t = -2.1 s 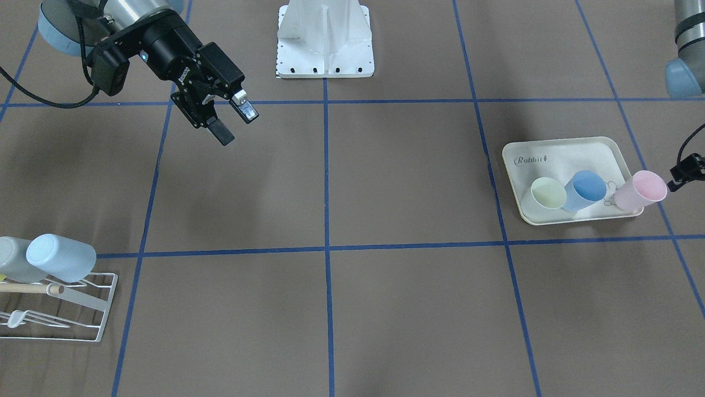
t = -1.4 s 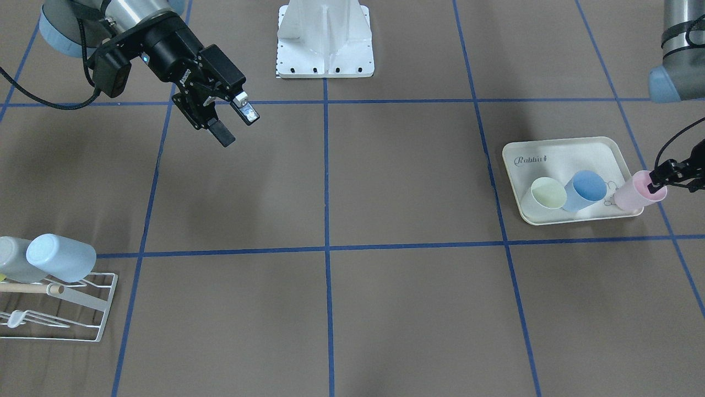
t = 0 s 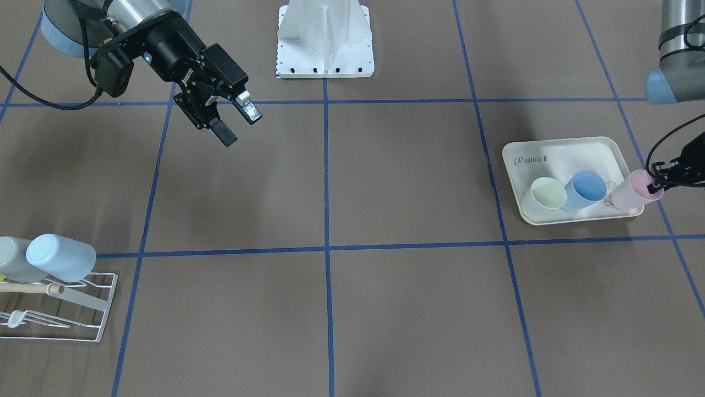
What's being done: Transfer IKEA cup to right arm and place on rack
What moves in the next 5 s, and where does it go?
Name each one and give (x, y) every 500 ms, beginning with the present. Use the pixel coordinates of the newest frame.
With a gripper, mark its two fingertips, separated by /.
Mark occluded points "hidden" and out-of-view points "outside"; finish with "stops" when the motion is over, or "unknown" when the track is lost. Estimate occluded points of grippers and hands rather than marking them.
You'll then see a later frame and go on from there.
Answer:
pink cup: (636, 191) hidden hidden hidden (568, 200) (482, 152) (433, 100) (411, 73) (382, 66) (359, 61) (353, 62)
robot's left gripper: (659, 191)/(646, 191) (681, 178)/(680, 178) outside outside (605, 196)/(605, 196) (474, 150)/(474, 150) (428, 98)/(429, 97) (415, 81)/(416, 80) (382, 70)/(383, 70) (360, 68)/(360, 68) (358, 69)/(358, 68)
robot's right gripper: (257, 123)/(233, 144) (258, 122)/(235, 143) (263, 119)/(240, 141) (265, 115)/(242, 137) (270, 107)/(249, 131) (279, 86)/(265, 114) (295, 56)/(286, 88) (318, 40)/(309, 73) (323, 48)/(313, 79) (325, 53)/(315, 83) (326, 57)/(315, 86)

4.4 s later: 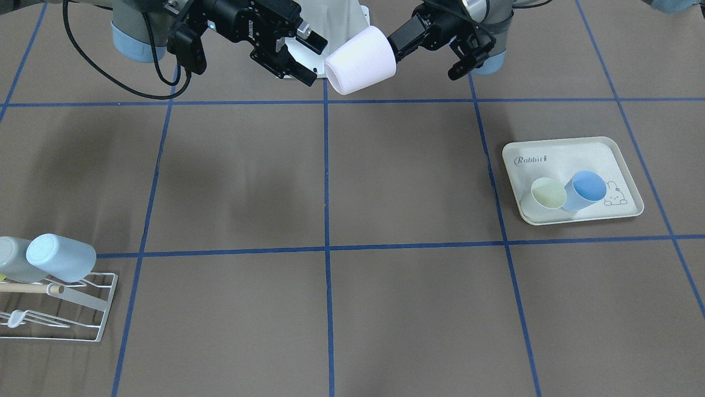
pink cup: (360, 61) (354, 62) (348, 63) (342, 64) (336, 61) (329, 59) (325, 57) (322, 56) (315, 61) (285, 106) (234, 159)
robot's left gripper: (362, 68)/(363, 68) (358, 69)/(358, 68) (354, 68)/(355, 67) (344, 71)/(344, 70) (336, 69)/(337, 68) (331, 66)/(331, 65) (326, 63)/(327, 62) (326, 67)/(328, 60) (330, 73)/(336, 48) (342, 83)/(345, 54) (384, 126)/(372, 98)
robot's right gripper: (325, 52)/(314, 82) (325, 56)/(315, 85) (327, 60)/(316, 88) (327, 60)/(316, 88) (328, 60)/(317, 88) (327, 60)/(317, 88) (328, 61)/(317, 88) (330, 68)/(322, 88) (323, 73)/(316, 93) (290, 115)/(281, 136) (249, 174)/(227, 192)

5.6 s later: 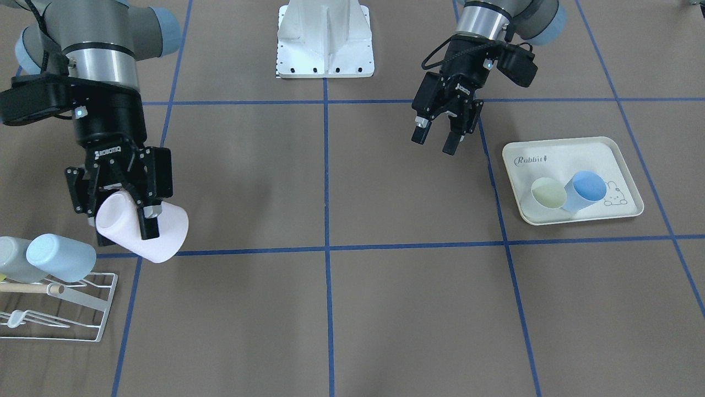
robot's left gripper: (444, 154)/(416, 143) (477, 148)/(444, 149) (488, 136)/(453, 140) (488, 135)/(452, 139) (487, 135)/(451, 139) (486, 135)/(450, 138) (487, 135)/(451, 138) (486, 135)/(451, 138) (486, 133)/(450, 136) (497, 122)/(461, 126) (557, 121)/(514, 128)
robot's right gripper: (151, 238)/(112, 244) (25, 288)/outside outside outside outside outside outside outside outside outside outside

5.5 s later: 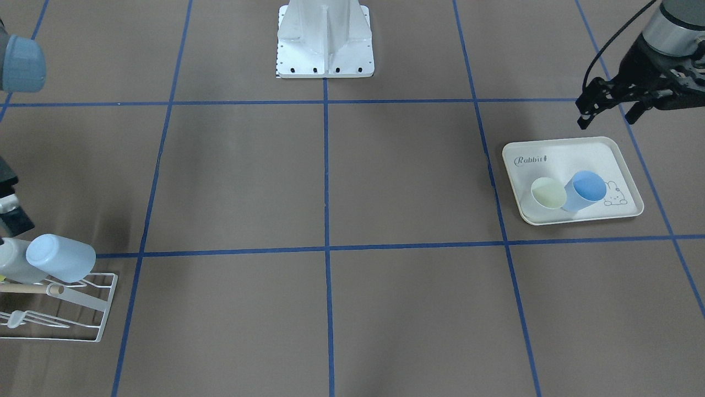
blue cup: (584, 191) (584, 191) (584, 191) (584, 191) (584, 191) (584, 191) (590, 185) (599, 175) (582, 177) (565, 179) (536, 174)
robot's left gripper: (625, 122)/(580, 126) (649, 153)/(608, 154) (649, 174)/(611, 175) (642, 179)/(606, 183) (629, 181)/(593, 185) (616, 186)/(590, 188) (602, 187)/(598, 188) (633, 164)/(632, 164) (678, 146)/(677, 147) (644, 165)/(644, 166) (537, 164)/(536, 164)
robot's right gripper: (19, 233)/outside (111, 185)/(91, 204) (195, 151)/(174, 172) (222, 145)/(199, 167) (223, 146)/(200, 168) (223, 146)/(200, 168) (223, 144)/(200, 166) (222, 135)/(199, 160) (225, 132)/(203, 157) (234, 129)/(212, 154) (253, 115)/(232, 140)

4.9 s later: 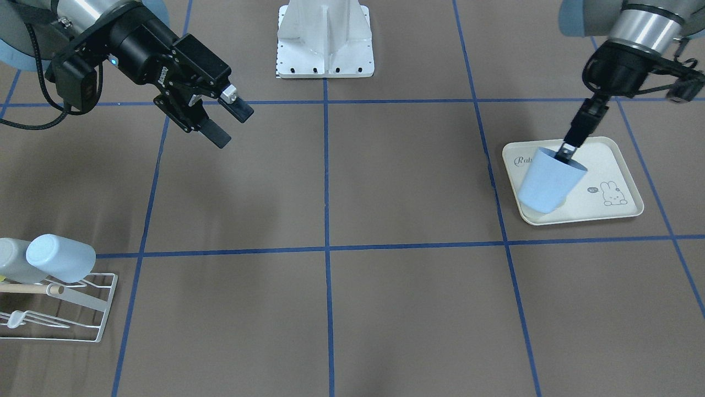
blue cup: (551, 181) (437, 130) (359, 92) (360, 84) (365, 93) (362, 96) (349, 93) (335, 91) (330, 89) (326, 87) (321, 85)
robot's left gripper: (555, 167)/(554, 167) (428, 122)/(428, 122) (360, 90)/(360, 89) (366, 84)/(366, 83) (372, 92)/(373, 92) (367, 98)/(367, 98) (352, 93)/(352, 92) (339, 92)/(339, 92) (333, 90)/(333, 90) (328, 87)/(328, 86) (326, 86)/(326, 85)
robot's right gripper: (250, 118)/(229, 142) (285, 97)/(263, 123) (299, 79)/(282, 107) (302, 77)/(290, 106) (311, 92)/(301, 118) (315, 92)/(305, 118) (319, 93)/(309, 118) (320, 92)/(310, 117) (319, 93)/(310, 117) stops

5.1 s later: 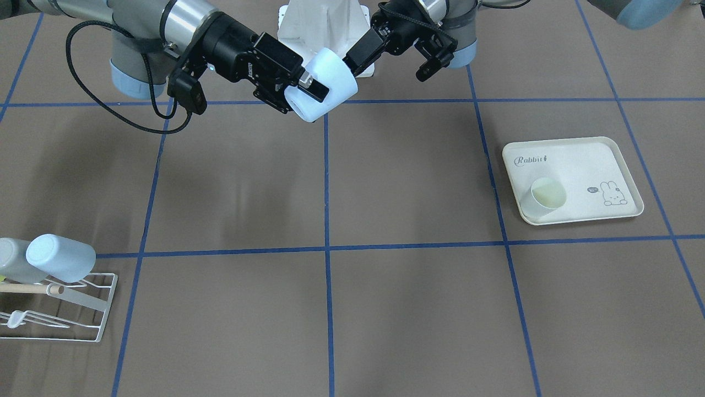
blue cup: (321, 85) (275, 123) (229, 160) (183, 198) (121, 243) (58, 288) (0, 330) hidden hidden hidden hidden
robot's left gripper: (326, 86)/(326, 86) (327, 97)/(331, 85) (332, 97)/(338, 78) (358, 118)/(350, 94) (400, 137)/(380, 121) (457, 156)/(428, 152) (530, 151)/(499, 152) (572, 141)/(542, 142) stops
robot's right gripper: (325, 96)/(316, 118) (324, 102)/(316, 119) (286, 133)/(279, 152) (189, 208)/(170, 225) (99, 270)/(62, 278) (32, 307)/outside outside outside outside outside outside

